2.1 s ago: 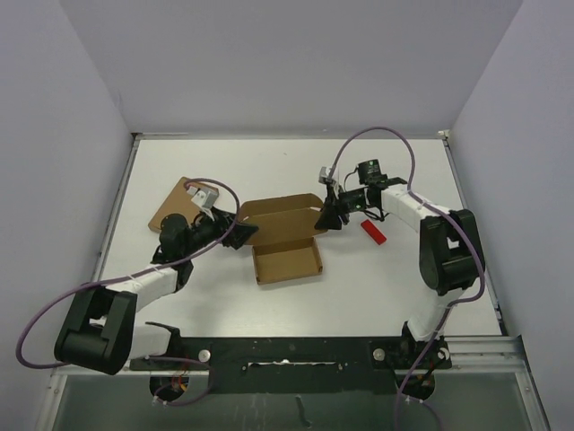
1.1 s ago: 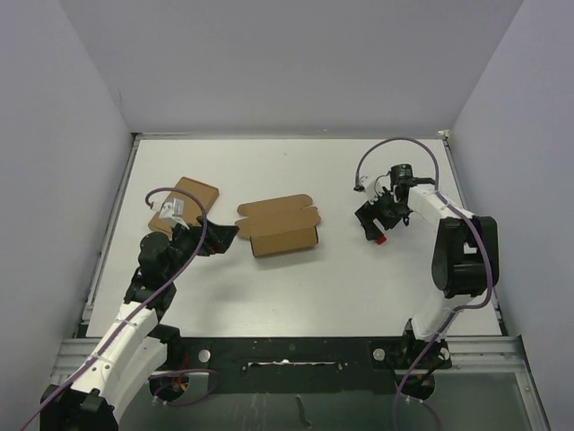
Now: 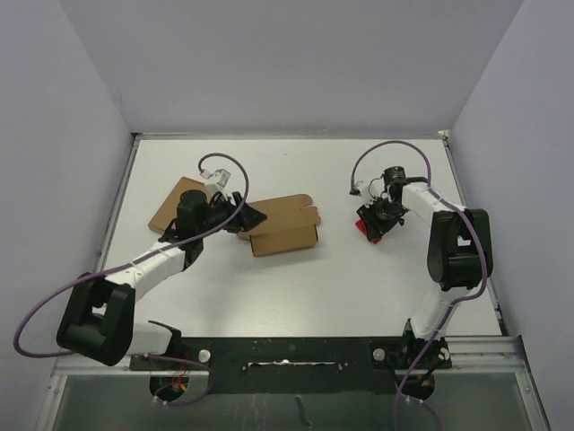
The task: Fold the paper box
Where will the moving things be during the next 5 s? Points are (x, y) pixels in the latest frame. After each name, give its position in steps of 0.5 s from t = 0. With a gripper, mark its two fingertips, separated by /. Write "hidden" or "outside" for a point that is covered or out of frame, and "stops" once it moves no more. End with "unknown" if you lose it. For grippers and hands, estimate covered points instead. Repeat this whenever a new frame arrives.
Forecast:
brown cardboard box with flapped lid: (280, 225) (280, 225) (285, 229) (288, 233) (288, 234) (286, 235) (285, 235) (286, 234) (287, 234) (288, 233) (294, 243)
red rectangular block: (369, 232) (349, 213) (311, 200) (297, 225) (292, 245) (290, 256) (290, 263) (291, 263) (291, 263) (291, 263) (301, 273)
robot's left gripper: (255, 215)/(265, 215) (268, 227)/(276, 229) (276, 237)/(284, 240) (276, 261)/(284, 264) (275, 259)/(283, 262) (242, 240)/(253, 242) (229, 249)/(243, 244) (232, 220)/(244, 213) (245, 211)/(254, 206) (254, 209)/(255, 209) (257, 224)/(258, 224)
robot's right gripper: (371, 238)/(376, 233) (352, 222)/(356, 218) (315, 208)/(317, 203) (295, 233)/(297, 228) (296, 254)/(298, 248) (296, 264)/(299, 257) (296, 269)/(298, 261) (292, 263)/(295, 248) (310, 243)/(310, 231) (337, 224)/(343, 211) (338, 225)/(346, 216)

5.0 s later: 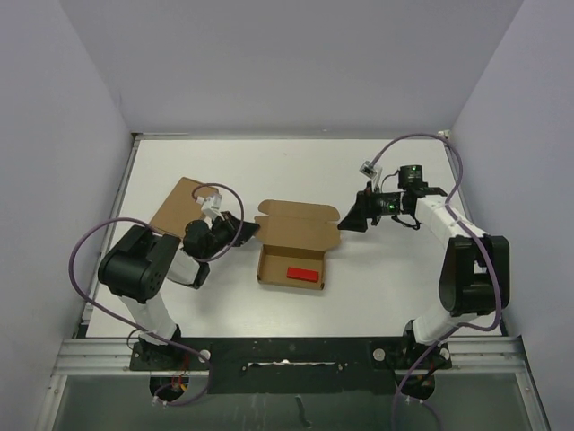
red rectangular block: (302, 274) (306, 280) (308, 285) (306, 285) (305, 285) (304, 284) (304, 283) (305, 282) (311, 278) stops
robot's left gripper: (258, 225)/(259, 225) (264, 228)/(265, 228) (267, 232)/(268, 232) (266, 232)/(268, 233) (266, 232)/(267, 232) (264, 232)/(266, 232) (264, 232)/(265, 232) (263, 233)/(270, 235) (225, 206)/(249, 214) (249, 223)/(262, 225) (264, 216)/(270, 217)
robot's right gripper: (339, 226)/(347, 217) (357, 220)/(365, 210) (357, 222)/(365, 211) (356, 225)/(363, 216) (346, 232)/(350, 225) (340, 236)/(343, 230) (338, 241)/(340, 239) (340, 240)/(341, 240) (346, 237)/(346, 236) stops

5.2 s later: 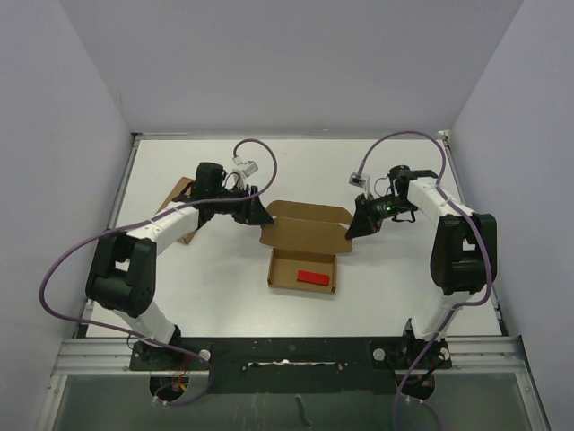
brown cardboard box with flapped lid: (305, 246) (306, 246) (307, 240) (310, 226) (311, 212) (310, 209) (309, 207) (309, 209) (308, 212) stops
red rectangular block: (313, 277) (314, 278) (317, 269) (319, 247) (318, 225) (316, 220) (313, 215) (314, 217) (315, 219) (314, 219) (313, 214)
robot's left gripper: (267, 219)/(273, 220) (267, 223)/(270, 224) (271, 222)/(272, 222) (275, 203)/(276, 204) (277, 199)/(278, 200) (274, 200)/(276, 200) (276, 192)/(277, 192) (276, 200)/(277, 200) (275, 205)/(277, 205) (275, 210)/(277, 210) (271, 210)/(273, 210)
robot's right gripper: (346, 237)/(347, 236) (347, 237)/(347, 236) (347, 233)/(348, 232) (346, 208)/(347, 207) (342, 199)/(343, 198) (334, 194)/(335, 193) (336, 193)/(337, 192) (335, 198)/(337, 197) (333, 201)/(335, 200) (333, 204)/(334, 204) (327, 198)/(329, 198)

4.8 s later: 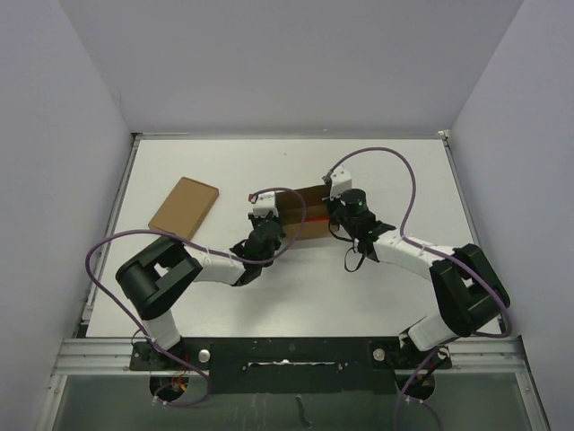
brown cardboard box with flapped lid: (304, 213) (303, 208) (308, 208) (308, 211) (309, 214) (311, 221) (311, 224) stops
robot's right gripper: (329, 203)/(331, 202) (327, 193)/(329, 192) (333, 197)/(335, 196) (332, 200)/(334, 199) (332, 204)/(334, 203) (334, 210)/(337, 209) (332, 220)/(338, 217) (338, 221)/(351, 212) (354, 235)/(361, 217) (344, 240)/(346, 204) (338, 235)/(333, 202)

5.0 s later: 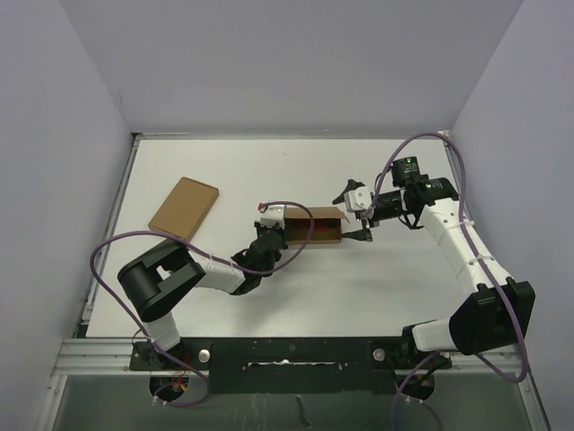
robot's left gripper: (279, 221)/(281, 221) (279, 221)/(281, 221) (279, 221)/(281, 221) (279, 221)/(280, 221) (279, 225)/(282, 225) (272, 229)/(294, 236) (254, 223)/(268, 227) (266, 226)/(273, 224) (272, 233)/(280, 232) (274, 232)/(288, 245) (273, 230)/(282, 238)
robot's right gripper: (338, 235)/(332, 204) (326, 234)/(321, 208) (325, 230)/(321, 208) (322, 223)/(321, 217) (322, 220)/(322, 218) (324, 221)/(324, 219) (325, 221)/(324, 219) (325, 230)/(324, 228) stops

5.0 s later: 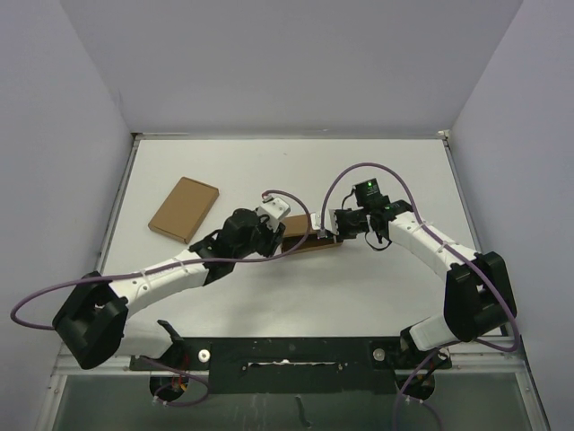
robot's left gripper: (274, 231)/(282, 237) (279, 235)/(280, 236) (279, 234)/(280, 235) (279, 234)/(281, 235) (281, 236)/(282, 237) (280, 239)/(282, 239) (281, 237)/(283, 238) (282, 236)/(283, 237) (282, 237)/(283, 238) stops
robot's right gripper: (325, 232)/(324, 230) (324, 234)/(324, 229) (342, 236)/(345, 209) (350, 242)/(354, 230) (351, 238)/(352, 236) (351, 237)/(352, 236) (351, 243)/(358, 230) (349, 235)/(352, 229) (351, 231)/(351, 230) (348, 235)/(349, 234) (347, 237)/(348, 235)

